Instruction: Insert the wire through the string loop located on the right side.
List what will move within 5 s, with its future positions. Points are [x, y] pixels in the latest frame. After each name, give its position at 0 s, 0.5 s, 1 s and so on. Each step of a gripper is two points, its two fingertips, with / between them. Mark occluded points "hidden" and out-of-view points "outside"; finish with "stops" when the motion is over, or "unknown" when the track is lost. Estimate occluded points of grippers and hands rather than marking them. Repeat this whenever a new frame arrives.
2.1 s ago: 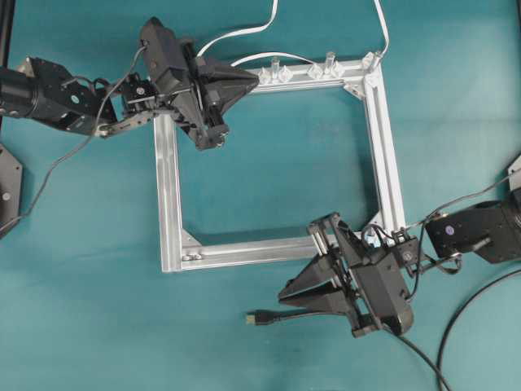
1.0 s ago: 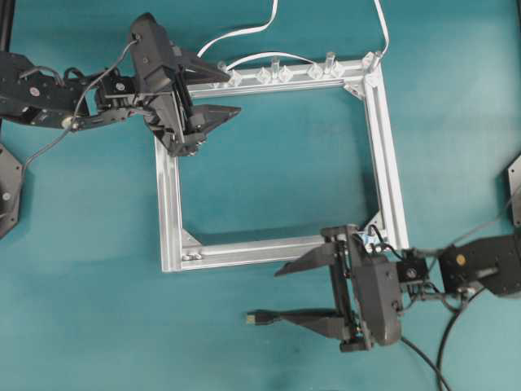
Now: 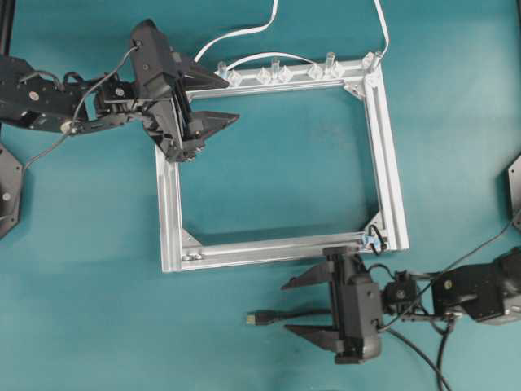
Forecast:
black USB cable: [401, 338] [401, 338] [401, 338] [402, 339] [404, 333] [405, 328] [409, 319] [409, 319] [413, 316] [441, 305] [468, 292]
robot's left gripper: [224, 80]/[238, 121] [225, 83]/[239, 124] [225, 84]/[239, 125] [227, 88]/[240, 130] [229, 93]/[241, 135] stops
robot's right gripper: [285, 334]/[283, 287] [278, 344]/[275, 297] [280, 345]/[276, 299] [278, 331]/[277, 325] [280, 331]/[279, 325] [279, 320]/[279, 314] [281, 306]/[280, 299] [281, 306]/[280, 299] [285, 303]/[284, 296] [320, 294]/[319, 287] [369, 283]/[367, 277]

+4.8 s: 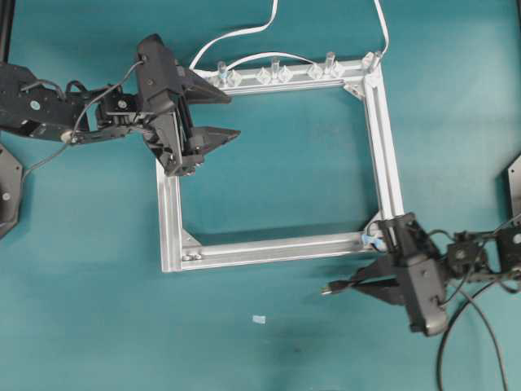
black USB cable: [462, 292] [476, 291] [480, 288] [482, 288] [483, 287] [484, 287] [484, 287] [484, 287] [484, 286] [486, 281] [487, 279]
robot's left gripper: [227, 95]/[239, 137] [227, 96]/[239, 138] [225, 98]/[237, 139] [225, 98]/[237, 140] [226, 98]/[238, 139] [227, 99]/[238, 141] [227, 100]/[239, 141] [227, 99]/[239, 141] [234, 96]/[246, 138] [235, 97]/[246, 139] [237, 101]/[248, 143]
robot's right gripper: [354, 288]/[352, 282] [394, 283]/[392, 277] [431, 268]/[428, 261] [437, 267]/[435, 261] [433, 259]/[431, 252] [424, 233]/[423, 227] [424, 232]/[423, 226] [424, 232]/[422, 226] [412, 234]/[410, 227] [383, 239]/[382, 232] [378, 240]/[377, 234]

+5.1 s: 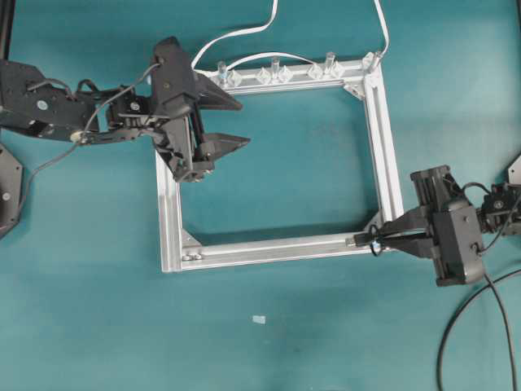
black USB cable: [487, 279] [486, 279] [485, 279] [484, 279] [484, 279] [484, 279] [485, 278] [485, 277] [476, 278] [465, 279] [427, 274]
robot's left gripper: [239, 102]/[249, 145] [262, 160]/[265, 205] [281, 186]/[285, 230] [330, 193]/[341, 243] [336, 208]/[349, 259] [359, 219]/[372, 267] [356, 235]/[362, 250] [356, 235]/[361, 250] [355, 234]/[360, 249] [339, 235]/[344, 250] [284, 229]/[288, 244]
robot's right gripper: [379, 241]/[377, 234] [378, 240]/[377, 234] [377, 241]/[376, 234] [377, 240]/[376, 234] [376, 240]/[375, 234] [376, 240]/[374, 234] [375, 240]/[374, 233] [375, 241]/[374, 234] [374, 236]/[373, 228] [376, 256]/[371, 206] [376, 256]/[371, 206]

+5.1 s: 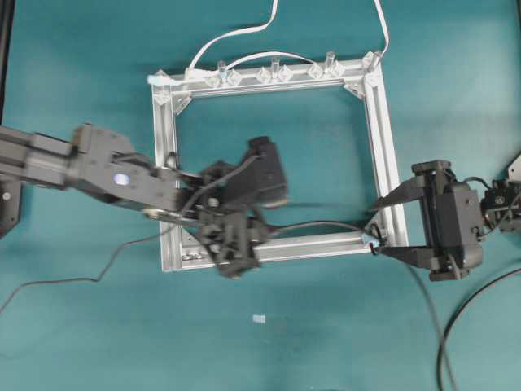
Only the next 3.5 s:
black USB cable: [414, 272] [395, 271] [387, 267] [380, 262] [375, 259] [376, 252] stops
robot's left gripper: [265, 227]/[270, 242] [217, 223]/[221, 239] [163, 236]/[166, 252] [137, 234]/[139, 250] [124, 249]/[125, 265] [121, 233]/[123, 280] [117, 232]/[118, 274] [135, 195]/[136, 236]
robot's right gripper: [376, 255]/[371, 206] [376, 256]/[371, 206] [377, 255]/[372, 206] [377, 255]/[372, 206] [377, 254]/[372, 205] [376, 254]/[371, 204] [373, 250]/[369, 201] [368, 234]/[366, 183]

